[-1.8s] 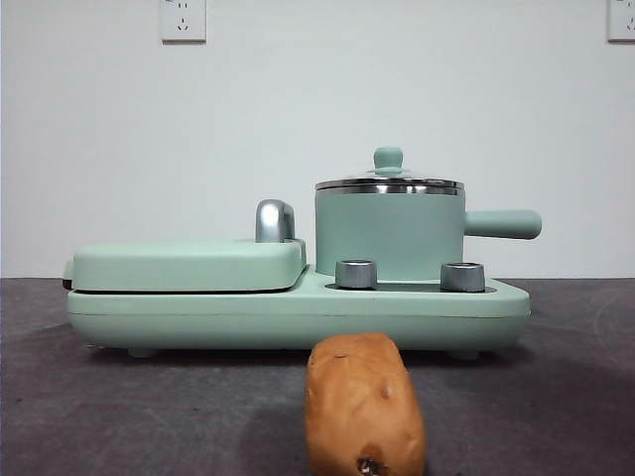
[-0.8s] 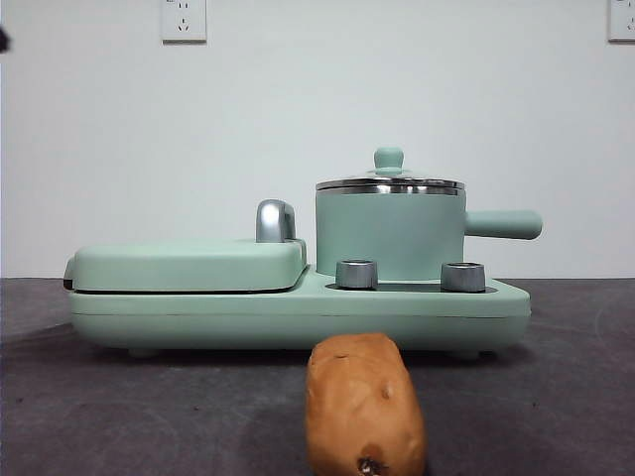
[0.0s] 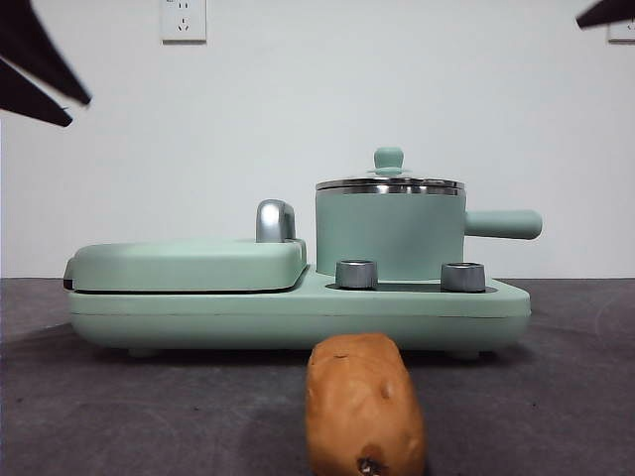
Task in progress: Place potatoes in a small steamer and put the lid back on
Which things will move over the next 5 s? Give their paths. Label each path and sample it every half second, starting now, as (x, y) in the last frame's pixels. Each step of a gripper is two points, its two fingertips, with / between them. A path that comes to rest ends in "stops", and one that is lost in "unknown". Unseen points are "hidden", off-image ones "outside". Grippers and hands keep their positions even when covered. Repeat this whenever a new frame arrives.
glass lid with green knob: (389, 176) (389, 176) (389, 176) (389, 176) (389, 176) (390, 176) (385, 148) (323, 121) (223, 116) (148, 113) (146, 113)
left gripper: (69, 123)/(89, 101) (53, 143)/(132, 60) (198, 128)/(268, 54) (327, 120)/(392, 63) (373, 145)/(439, 123) (377, 165)/(423, 156) (373, 130)/(402, 126) (313, 103)/(341, 98) (214, 98)/(242, 95) (141, 95)/(168, 94) (139, 95)/(167, 94)
right gripper: (576, 18)/(579, 26) (561, 0)/(595, 57) (558, 0)/(602, 68) (556, 0)/(607, 77) (556, 0)/(607, 77) (556, 0)/(607, 77) (555, 0)/(607, 78) (543, 7)/(599, 89) (380, 128)/(506, 189) (253, 263)/(438, 298) (251, 383)/(428, 389)

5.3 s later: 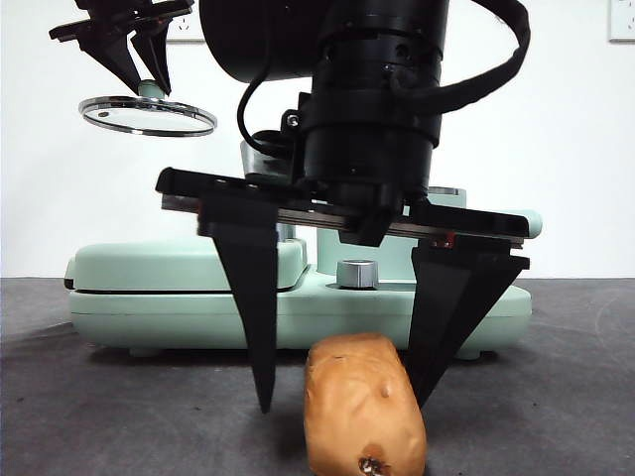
glass lid with green knob: (148, 113) (146, 114) (146, 114) (146, 114) (147, 114) (151, 114) (152, 114) (154, 113) (162, 113) (172, 113) (210, 109)
orange-brown potato: (363, 409) (384, 406) (347, 260) (368, 107) (396, 138) (383, 191) hidden hidden hidden hidden hidden
left gripper: (141, 95)/(169, 93) (138, 95)/(167, 94) (138, 95)/(167, 94) (138, 95)/(167, 94) (139, 95)/(168, 94) (143, 95)/(173, 94) (144, 95)/(174, 94) (146, 95)/(176, 94) (153, 95)/(183, 93) (163, 94)/(193, 93) (200, 88)/(231, 88)
right gripper: (265, 412)/(414, 410) (324, 413)/(428, 389) (295, 270)/(389, 253) (333, 110)/(401, 110) (370, 140)/(422, 138) (362, 191)/(404, 187) (361, 209)/(404, 205) (353, 154)/(405, 163) outside outside outside

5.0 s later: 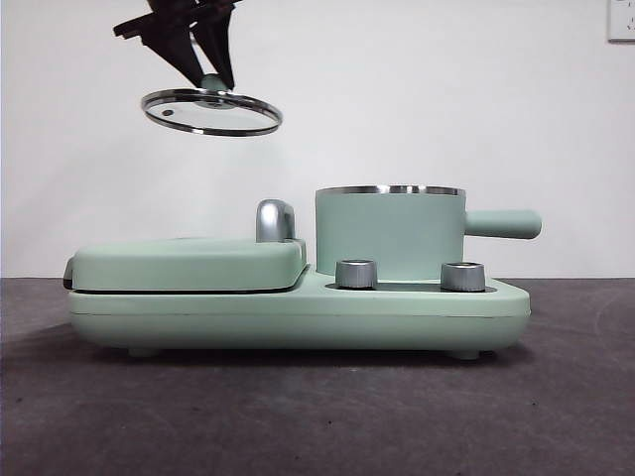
glass lid with green knob: (211, 109) (283, 98) (355, 113) (390, 158) (396, 166) (399, 174) (391, 174) stops
left gripper: (201, 88)/(232, 88) (269, 74)/(303, 74) (340, 90)/(375, 88) (377, 141)/(409, 136) (382, 152)/(413, 146) (385, 163)/(415, 156) (378, 163)/(408, 158) (378, 163)/(408, 159) (378, 165)/(411, 159) (361, 144)/(407, 133) (319, 87)/(384, 63)

